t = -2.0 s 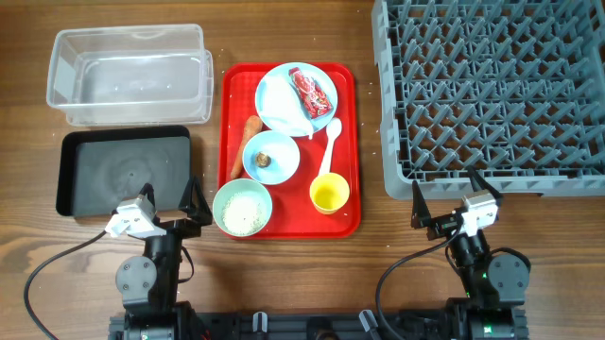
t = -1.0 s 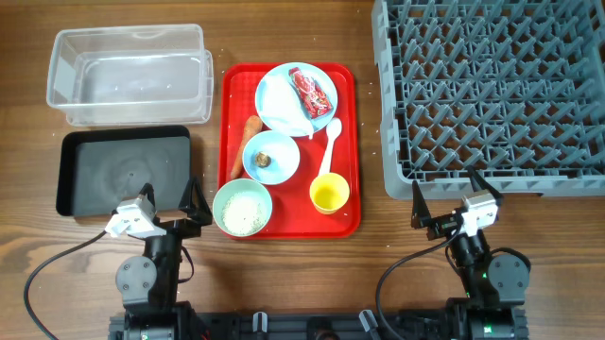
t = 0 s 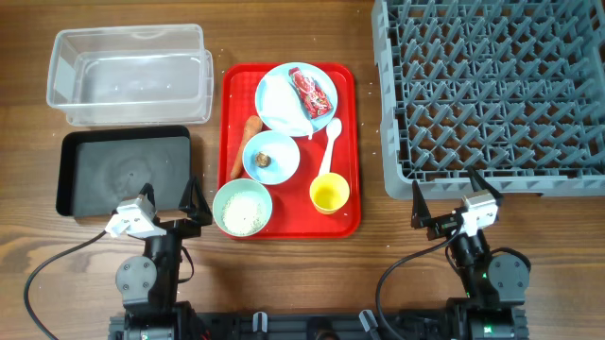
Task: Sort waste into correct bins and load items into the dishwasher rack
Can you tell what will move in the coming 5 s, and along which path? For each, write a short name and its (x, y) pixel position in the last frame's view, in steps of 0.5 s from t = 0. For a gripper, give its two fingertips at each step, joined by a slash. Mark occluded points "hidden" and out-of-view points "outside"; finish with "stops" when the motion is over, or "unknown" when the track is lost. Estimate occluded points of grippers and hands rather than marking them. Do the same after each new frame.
robot's left gripper: (151, 184)/(193, 176) (151, 184)/(193, 176) (151, 184)/(193, 176) (159, 176)/(202, 175) (140, 165)/(189, 165) (146, 113)/(196, 103) (217, 96)/(262, 92) (229, 83)/(274, 77) (244, 36)/(293, 36) (273, 84)/(316, 79) (280, 92)/(320, 85)
robot's right gripper: (415, 181)/(467, 167) (415, 181)/(467, 167) (417, 180)/(469, 167) (417, 178)/(470, 162) (429, 169)/(491, 143) (424, 117)/(478, 98) (408, 114)/(453, 112) (403, 104)/(445, 105) (403, 108)/(446, 110) stops

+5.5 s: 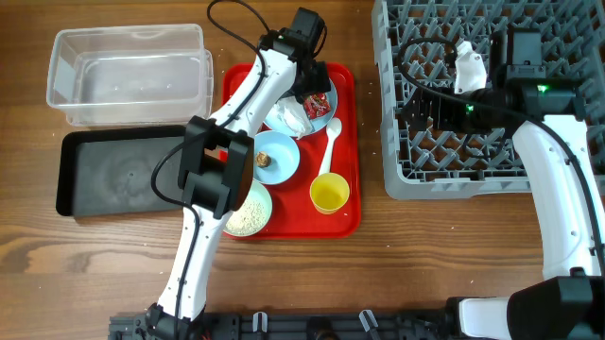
red snack wrapper: (313, 97) (312, 94) (310, 90) (248, 79) (164, 65) (165, 69) (172, 74) stops
white napkin: (291, 111) (290, 107) (289, 101) (228, 93) (144, 84) (143, 84) (148, 85) stops
blue bowl: (270, 157) (270, 157) (270, 157) (270, 157) (270, 157) (270, 157) (270, 157) (270, 157) (270, 157) (269, 157) (247, 155)
brown food scrap: (263, 160) (263, 160) (263, 160) (263, 160) (263, 160) (263, 160) (263, 160) (263, 160) (263, 160) (262, 159) (240, 159)
robot's left gripper: (281, 95)/(320, 88) (295, 91)/(301, 90) (298, 91)/(298, 91) (226, 32)/(226, 32) (131, 56)/(136, 53) (118, 72)/(156, 50) (151, 65)/(199, 52) (246, 127)/(294, 128) (282, 159)/(311, 163) (293, 165)/(294, 165) (305, 128)/(305, 128)
robot's right gripper: (403, 113)/(446, 115) (403, 113)/(446, 115) (403, 113)/(446, 115) (403, 112)/(446, 114) (404, 107)/(446, 110) (404, 104)/(446, 107) (401, 99)/(443, 101) stops

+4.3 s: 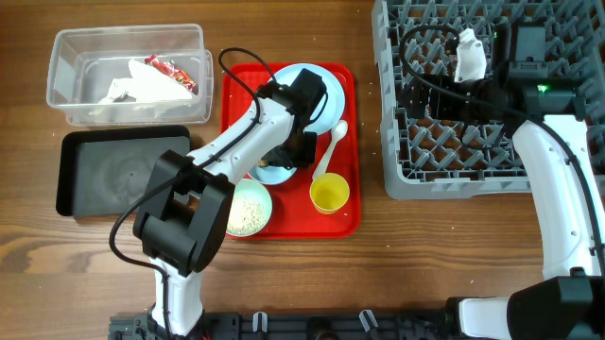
blue bowl: (270, 158) (267, 156) (209, 152) (151, 148) (129, 146) (114, 145) (103, 143) (105, 140) (129, 131) (226, 114) (270, 141)
brown food scrap: (263, 160) (259, 159) (204, 159) (148, 159) hidden hidden hidden (109, 169) (92, 192) hidden (95, 194)
robot's left gripper: (287, 164)/(301, 165) (294, 157)/(294, 157) (261, 102)/(261, 102) (161, 123)/(161, 123) (123, 135)/(123, 135) (91, 137)/(91, 137) (94, 135)/(94, 135) (92, 133)/(92, 133) (99, 112)/(99, 112) (261, 114)/(261, 114) (295, 150)/(295, 150)

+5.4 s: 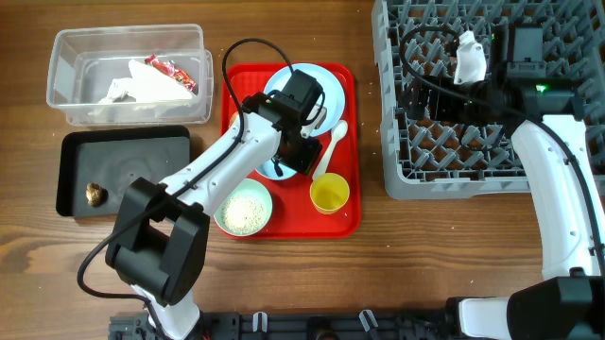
green bowl: (242, 207) (242, 207) (239, 208) (212, 185) (185, 162) (146, 146) (125, 143) (123, 139) (122, 130) (155, 131) (211, 138)
white rice: (243, 213) (243, 214) (240, 214) (213, 191) (187, 167) (145, 154) (124, 171) (125, 183) stops
robot's left gripper: (287, 152)/(310, 164) (264, 187)/(290, 187) (262, 210)/(269, 210) (269, 210)/(270, 210) (240, 150)/(240, 150) (138, 125)/(138, 125) (136, 136)/(136, 136) (110, 124)/(110, 124) (102, 114)/(102, 114) (106, 117)/(106, 117) (208, 127)/(208, 127)

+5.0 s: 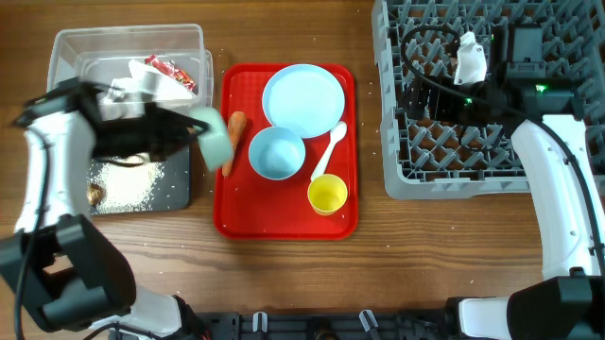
green bowl: (211, 138) (226, 186) (256, 196) (255, 200) stops
orange carrot: (233, 143) hidden (233, 143) (233, 143) (233, 143) (233, 143) (235, 143) (239, 137) (226, 130) (169, 159) (128, 182)
robot's left gripper: (208, 127)/(208, 127) (252, 183)/(252, 183) (282, 199)/(284, 200) (265, 203)/(290, 212) (224, 125)/(264, 122) (223, 129)/(252, 125) (229, 134)/(253, 131) (238, 137)/(244, 136) (228, 100)/(236, 99) (103, 134)/(110, 128) (115, 184)/(119, 176)

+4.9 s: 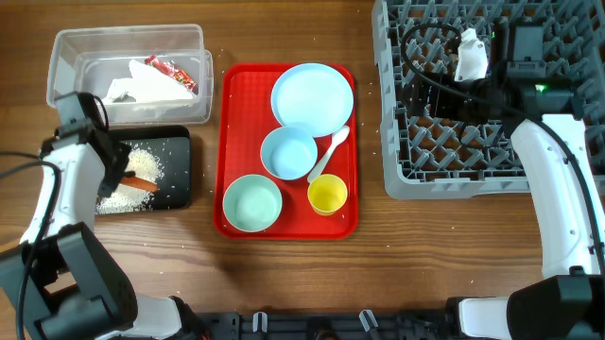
yellow cup: (327, 194) (327, 194) (327, 194) (327, 194) (327, 193) (326, 193) (325, 187) (313, 148) (301, 108) (295, 73) (327, 72)
robot's left gripper: (109, 178)/(113, 170) (114, 186)/(120, 172) (108, 168)/(124, 147) (227, 120)/(258, 119) (295, 160)/(322, 169) (302, 185)/(319, 196) (316, 179)/(317, 179) (284, 77)/(284, 77) (284, 76)/(284, 76) (283, 75)/(283, 75) (280, 79)/(286, 77)
robot's right gripper: (401, 95)/(443, 100) (401, 96)/(442, 101) (401, 96)/(442, 101) (401, 93)/(442, 99) (401, 93)/(442, 99) (401, 93)/(443, 99) (401, 94)/(442, 100) (361, 71)/(379, 51) (312, 93)/(325, 65) (304, 88)/(310, 71) (335, 83)/(346, 75)

